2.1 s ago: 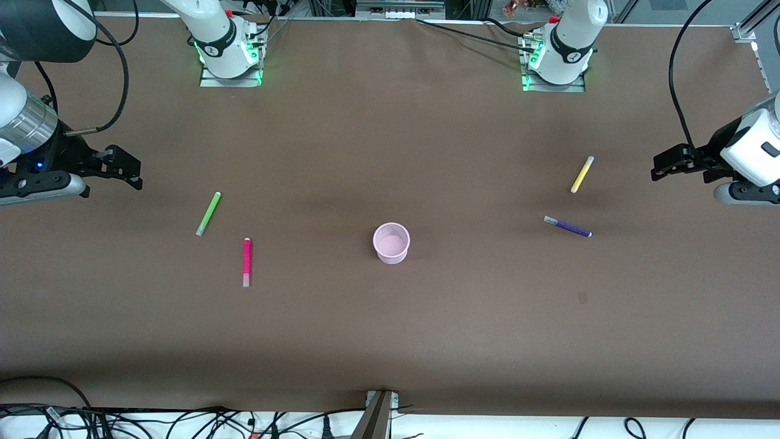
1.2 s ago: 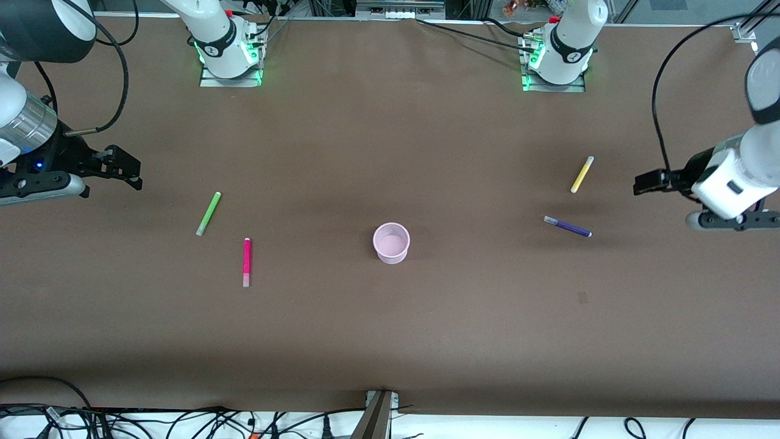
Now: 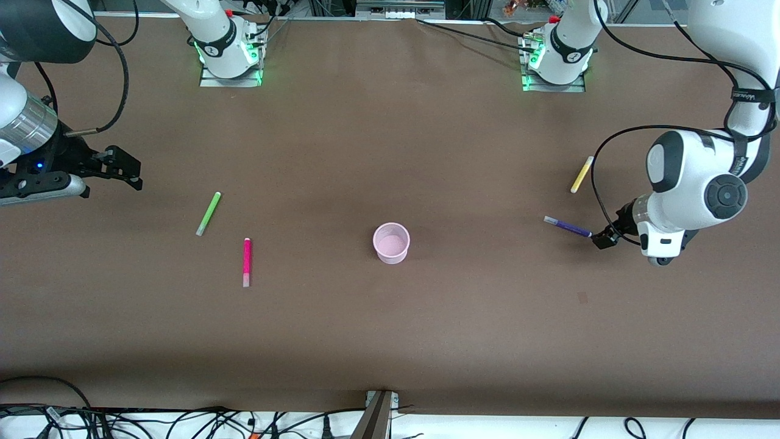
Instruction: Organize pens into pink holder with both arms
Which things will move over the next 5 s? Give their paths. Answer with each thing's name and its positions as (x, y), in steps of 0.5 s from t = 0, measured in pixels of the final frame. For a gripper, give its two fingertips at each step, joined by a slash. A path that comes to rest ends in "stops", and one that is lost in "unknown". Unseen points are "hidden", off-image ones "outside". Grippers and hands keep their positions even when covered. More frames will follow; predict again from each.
purple pen: (568, 227) (568, 227) (568, 227) (567, 228) (566, 230) (536, 222) (502, 212) (467, 208) (434, 223) (418, 235) (410, 241)
robot's left gripper: (594, 239)/(616, 216) (584, 246)/(601, 221) (574, 251)/(589, 226) (573, 247)/(583, 232) (576, 242)/(579, 237) (586, 262)/(588, 257) (546, 227)/(548, 221) (480, 213)/(481, 207) (449, 231)/(450, 225) (432, 242)/(434, 237) (422, 244)/(425, 239)
robot's right gripper: (90, 194)/(138, 187) (87, 195)/(136, 188) (119, 212)/(163, 204) (146, 225)/(187, 216) (212, 249)/(246, 246) (229, 253)/(254, 252) (235, 251)/(254, 251) (241, 246)/(254, 247) stops

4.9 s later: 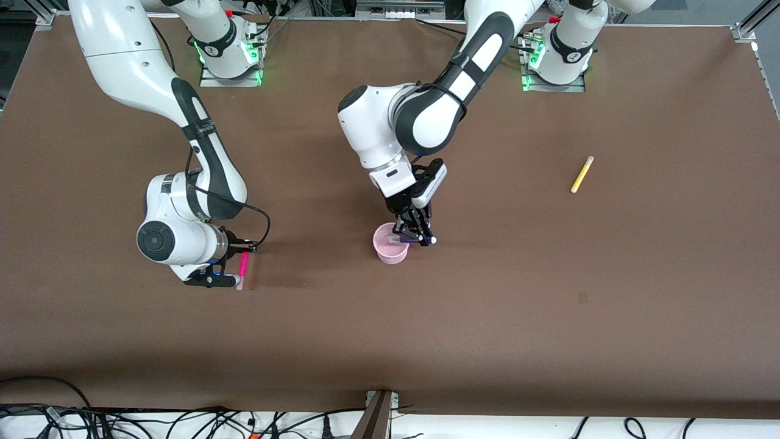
purple pen: (412, 240) (406, 242) (399, 244) (392, 246) stops
pink pen: (243, 265) (246, 252) (242, 239) (234, 227) (277, 227) (320, 227) (368, 233) (394, 231) stops
robot's left gripper: (425, 244)/(428, 239) (418, 246)/(421, 242) (412, 252)/(425, 235) (425, 254)/(448, 225) (502, 228)/(538, 202) (578, 196)/(624, 191) (607, 191)/(651, 193) (611, 190)/(655, 192) (618, 196)/(662, 198) (628, 204)/(674, 206) (626, 204)/(671, 207)
robot's right gripper: (244, 247)/(250, 247) (254, 234)/(259, 235) (246, 218)/(251, 220) (236, 205)/(239, 209) (263, 194)/(265, 198) (321, 204)/(323, 209) (384, 216)/(386, 222) (412, 216)/(413, 223) stops

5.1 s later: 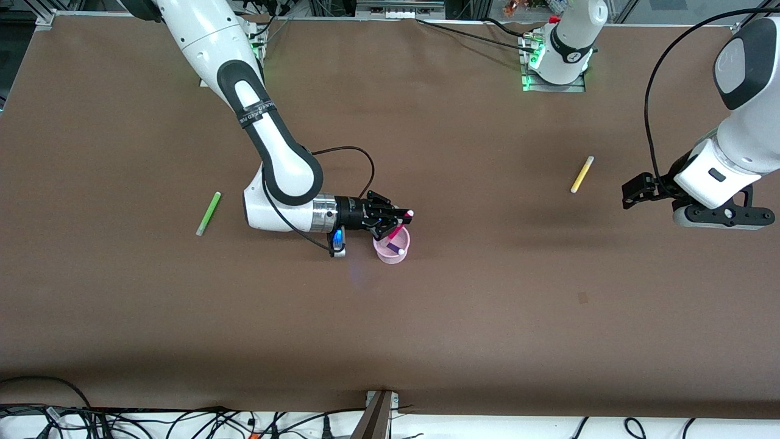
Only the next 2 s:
robot's right gripper: (409, 214)/(411, 219) (404, 216)/(406, 221) (398, 209)/(405, 229) (385, 215)/(396, 239) (314, 240)/(332, 256)

